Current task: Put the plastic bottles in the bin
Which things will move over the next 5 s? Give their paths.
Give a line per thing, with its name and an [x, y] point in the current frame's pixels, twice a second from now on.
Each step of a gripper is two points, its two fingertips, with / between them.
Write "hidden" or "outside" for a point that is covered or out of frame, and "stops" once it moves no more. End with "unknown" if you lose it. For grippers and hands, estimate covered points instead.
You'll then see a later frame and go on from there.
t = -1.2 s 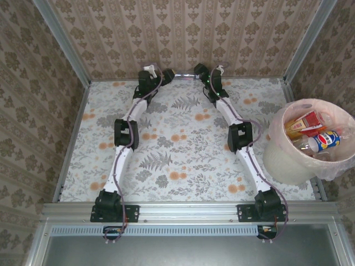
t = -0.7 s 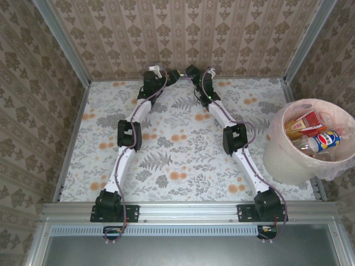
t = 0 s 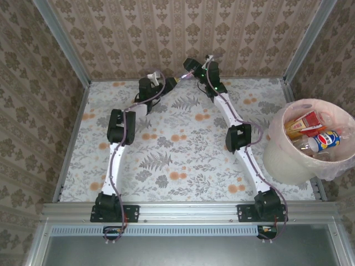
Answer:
clear plastic bottle with white cap: [186, 77] [184, 99] [183, 104] hidden hidden [239, 59] [298, 98] [298, 107] [297, 110] [296, 114] [296, 115]
robot's left gripper: [172, 85]/[178, 80] [172, 106]/[177, 100] [162, 108]/[170, 102] [156, 112]/[166, 106] [150, 112]/[164, 107] [150, 112]/[164, 108] [152, 113]/[165, 108] [151, 113]/[165, 107] [150, 113]/[163, 107] [121, 106]/[137, 98] [80, 129]/[98, 118]
robot's right gripper: [185, 61]/[194, 68] [175, 78]/[189, 84] [183, 93]/[199, 99] [179, 102]/[191, 106] [184, 96]/[193, 96] [227, 68]/[239, 67] [286, 113]/[302, 114] [286, 116]/[303, 117] [288, 113]/[318, 117] [228, 100]/[249, 94] [223, 124]/[241, 122]

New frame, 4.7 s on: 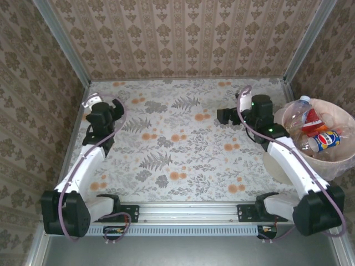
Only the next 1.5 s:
robot's left gripper: [97, 111]/[115, 100] [87, 134]/[105, 126] [103, 129]/[122, 127] [104, 128]/[123, 126]
robot's right gripper: [219, 110]/[238, 105] [233, 119]/[251, 120] [237, 125]/[256, 126] [238, 123]/[257, 124]

